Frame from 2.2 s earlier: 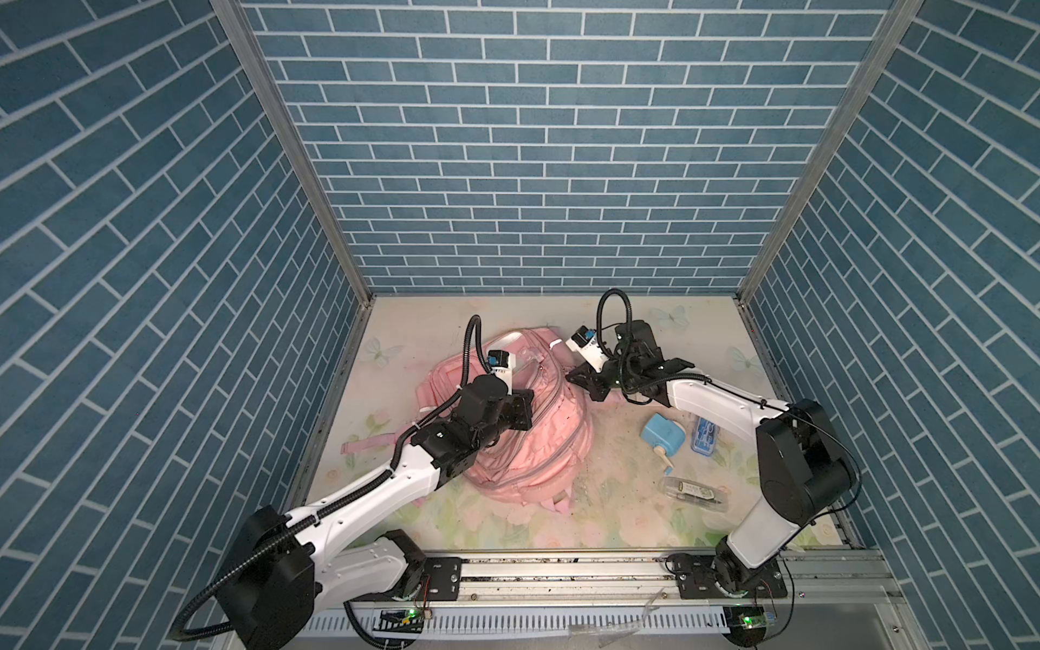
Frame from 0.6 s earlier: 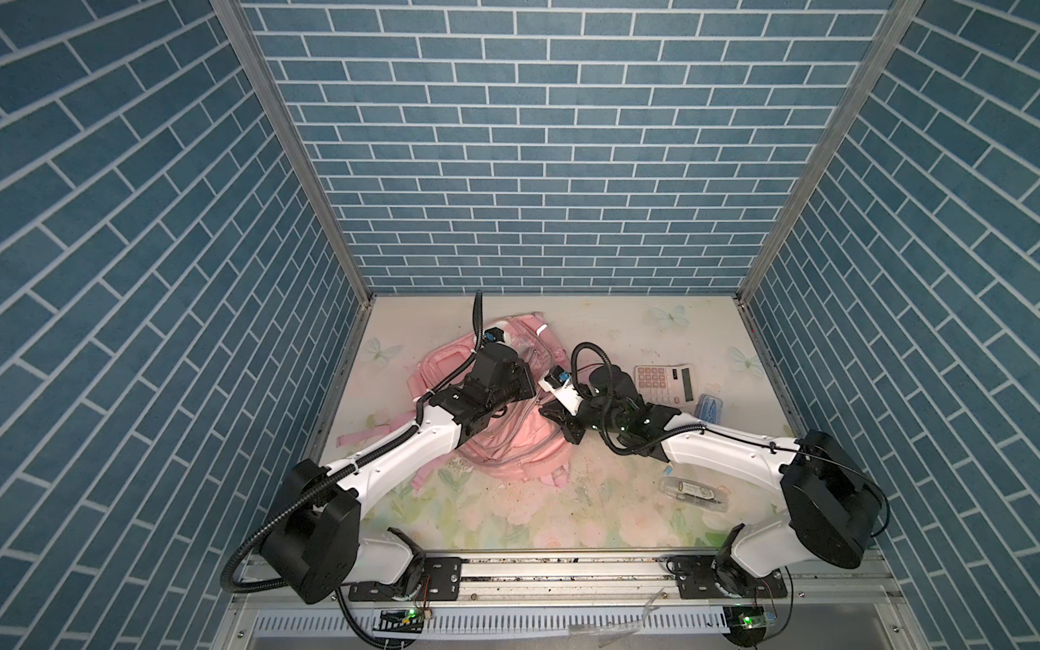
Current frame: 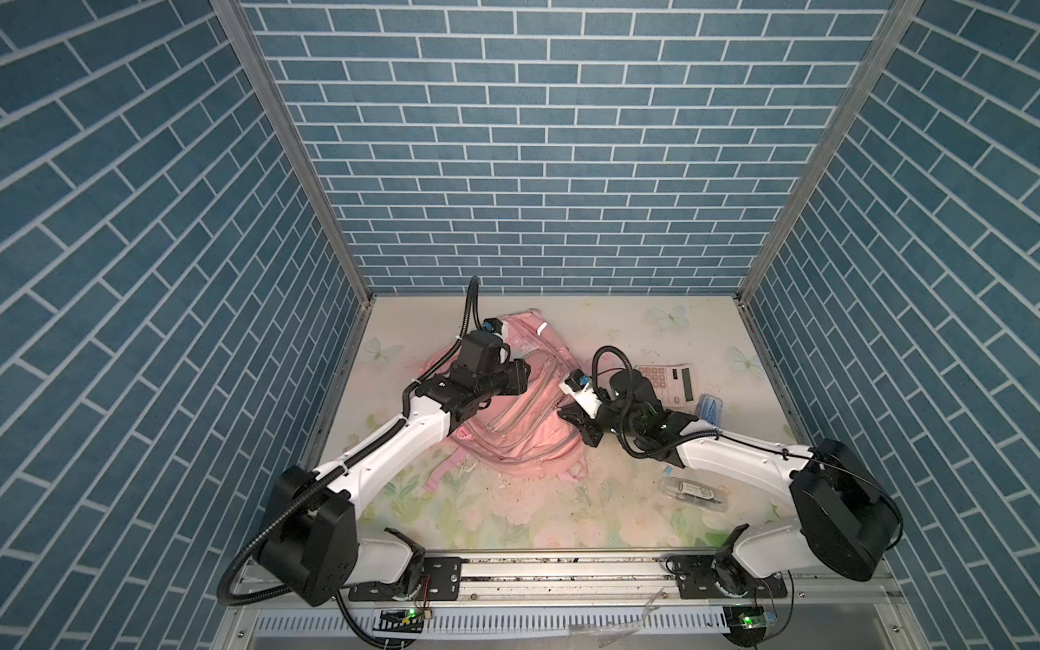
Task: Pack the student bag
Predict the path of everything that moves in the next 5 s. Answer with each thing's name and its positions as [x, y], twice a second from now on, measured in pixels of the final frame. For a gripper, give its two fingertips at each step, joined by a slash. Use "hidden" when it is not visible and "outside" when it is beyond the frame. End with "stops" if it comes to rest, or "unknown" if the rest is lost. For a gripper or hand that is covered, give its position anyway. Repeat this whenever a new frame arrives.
pink backpack: [501, 395] [505, 392] [505, 392] [512, 393] [511, 391] [516, 384] [527, 374] [535, 370] [526, 372] [510, 378] [498, 381]
robot's left gripper: [506, 370]/[529, 370] [509, 403]/[534, 412] [522, 419]/[524, 420] [534, 405]/[535, 404] [530, 389]/[531, 389] [528, 368]/[529, 367] [535, 338]/[536, 337] [542, 321]/[542, 320] [533, 328]/[534, 327] [502, 358]/[503, 357] [505, 382]/[516, 381]
robot's right gripper: [560, 413]/[561, 411] [564, 411]/[564, 410] [566, 405]/[567, 404] [574, 379]/[575, 378] [562, 405]/[562, 404] [552, 411]/[553, 410] [547, 400]/[548, 399] [527, 405]/[527, 403] [523, 413]/[528, 402] [605, 375]/[619, 365] [681, 380]/[701, 383]

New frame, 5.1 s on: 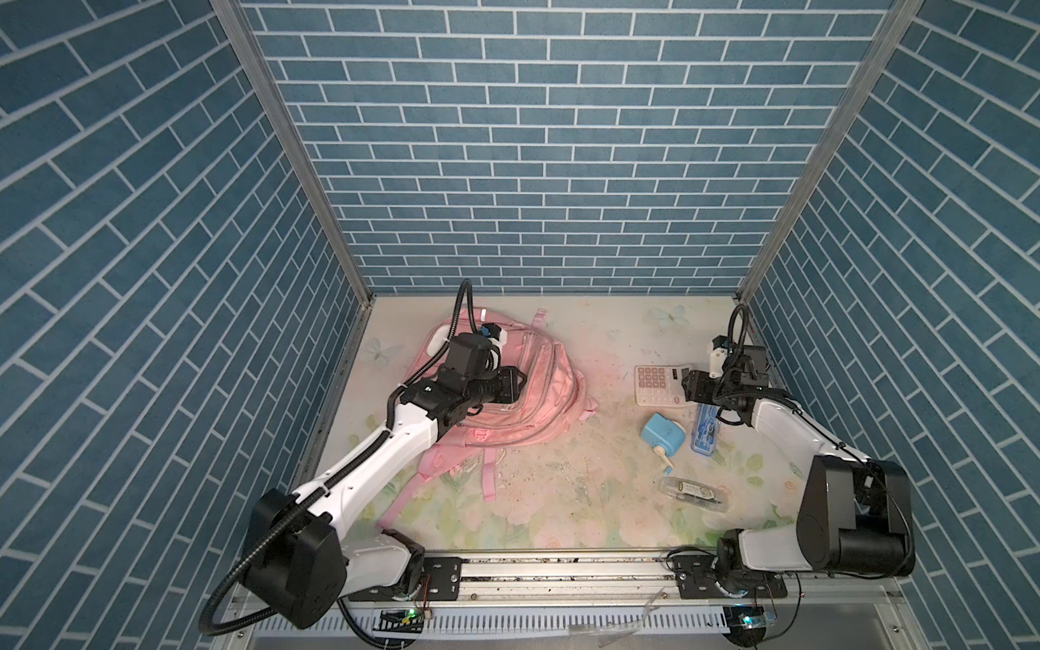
pink backpack: [496, 382] [492, 382] [492, 382] [492, 382] [492, 382] [492, 382] [492, 382] [492, 383] [515, 388] stops
pink calculator: [665, 385] [665, 385] [665, 385] [660, 382] [655, 368] [652, 351] [631, 356] [607, 360] [561, 369] hidden hidden
robot's left gripper: [512, 378]/[527, 378] [548, 380]/[566, 385] [550, 382]/[569, 388] [548, 377]/[567, 383] [524, 382]/[545, 387] [505, 401]/[528, 407] [513, 398]/[533, 404] [508, 373]/[510, 373] [515, 365]/[517, 365] [515, 365]/[517, 365] [520, 374]/[521, 374]
robot's right gripper: [683, 382]/[704, 386] [694, 384]/[708, 388] [687, 393]/[698, 397] [685, 396]/[689, 398] [685, 386]/[687, 387] [682, 362]/[684, 363] [663, 366]/[665, 367] [637, 370]/[639, 370] [577, 372]/[578, 373] [544, 358]/[556, 367] [611, 368]/[637, 368]

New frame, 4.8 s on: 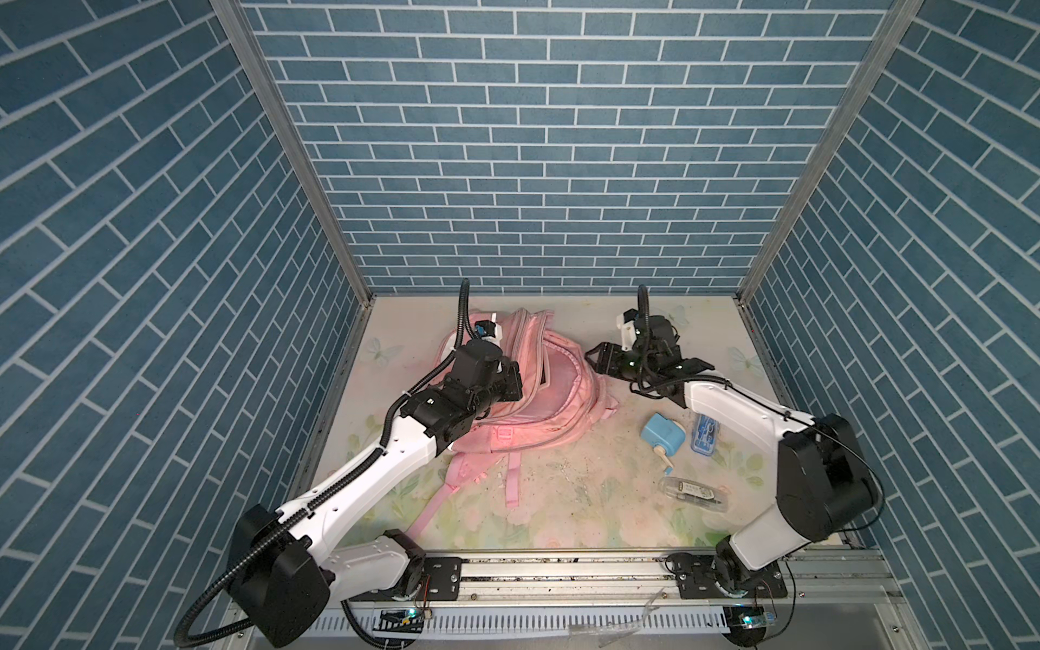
blue crank pencil sharpener: [663, 437] [663, 437] [663, 439] [660, 440] [655, 444] [653, 444] [627, 404] [583, 399] [538, 393] [526, 405] hidden
robot's left gripper: [515, 369]/[516, 369] [533, 391]/[535, 391] [539, 396]/[540, 396] [535, 394]/[546, 395] [530, 390]/[545, 391] [533, 391]/[551, 394] [540, 398]/[551, 401] [514, 373]/[516, 373] [510, 371]/[511, 370] [512, 371]/[513, 371] [523, 377]/[525, 377]
robot's right gripper: [586, 357]/[605, 362] [637, 414]/[669, 407] [646, 426]/[680, 422] [645, 431]/[675, 426] [641, 439]/[669, 430] [641, 432]/[662, 426] [622, 395]/[642, 394] [578, 386]/[594, 390] [529, 379]/[546, 383] [517, 379]/[540, 386] [576, 341]/[598, 349]

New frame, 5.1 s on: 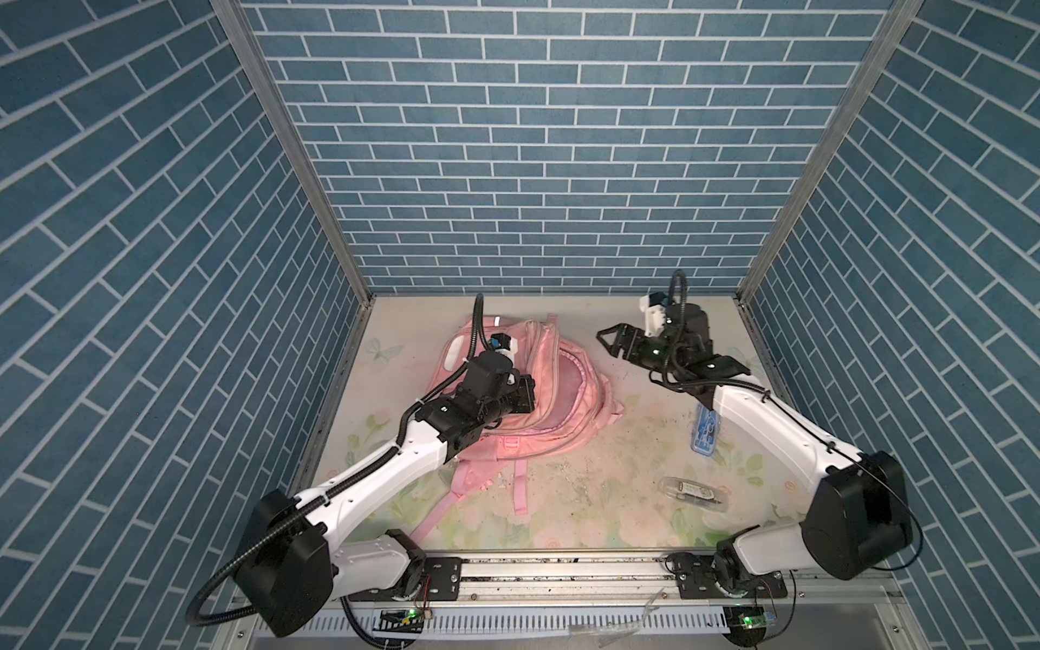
pink backpack: [523, 395] [534, 395] [536, 395] [536, 395] [536, 395] [534, 394] [534, 392] [542, 387] [545, 387] [551, 390] [559, 394]
robot's left gripper: [534, 384]/[536, 383] [559, 378]/[576, 380] [501, 394]/[519, 409] [494, 416]/[508, 436] [501, 418]/[514, 438] [492, 411]/[507, 432] [496, 420]/[508, 443] [508, 425]/[521, 446] [527, 418]/[537, 432] [565, 421]/[566, 423] [574, 422]/[575, 423]
robot's right gripper: [601, 335]/[623, 344] [630, 368]/[653, 377] [601, 421]/[613, 425] [619, 393]/[619, 394] [619, 370]/[628, 373] [593, 416]/[612, 422] [609, 406]/[610, 406] [623, 376]/[626, 376] [627, 378]/[641, 378] [593, 415]/[603, 412] [593, 431]/[604, 424]

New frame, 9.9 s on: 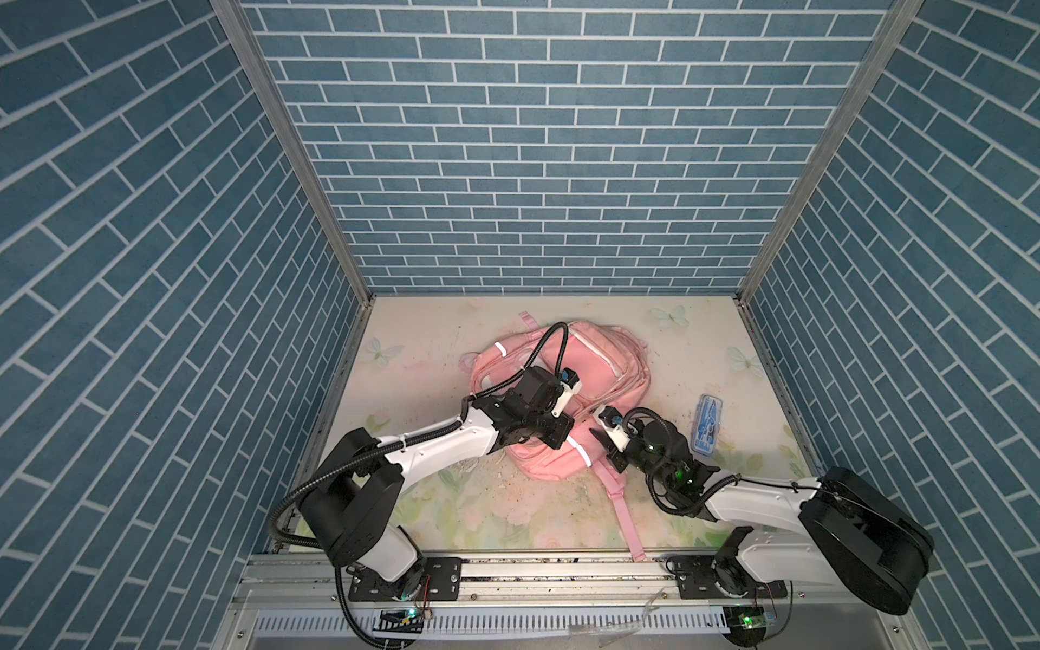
pink backpack: [559, 398] [556, 400] [553, 401] [549, 400] [543, 396] [539, 389] [535, 383] [535, 383] [528, 383] [533, 382] [542, 384]
robot's left gripper: [570, 425]/[571, 426] [566, 428]/[567, 429] [562, 430]/[563, 431] [554, 428]/[555, 429] [528, 421]/[529, 422] [509, 406]/[510, 407] [483, 409]/[500, 406] [516, 429]/[528, 412] [538, 431]/[543, 422] [532, 419]/[533, 418] [519, 408]/[520, 407]
robot's right gripper: [591, 430]/[599, 421] [591, 422]/[598, 414] [582, 426]/[585, 421] [586, 422]/[587, 420] [615, 396]/[616, 395] [605, 403]/[606, 402] [577, 422]/[578, 421] [571, 429]/[572, 428] [568, 435]/[570, 433] [592, 415]/[593, 414] [605, 408]/[606, 407]

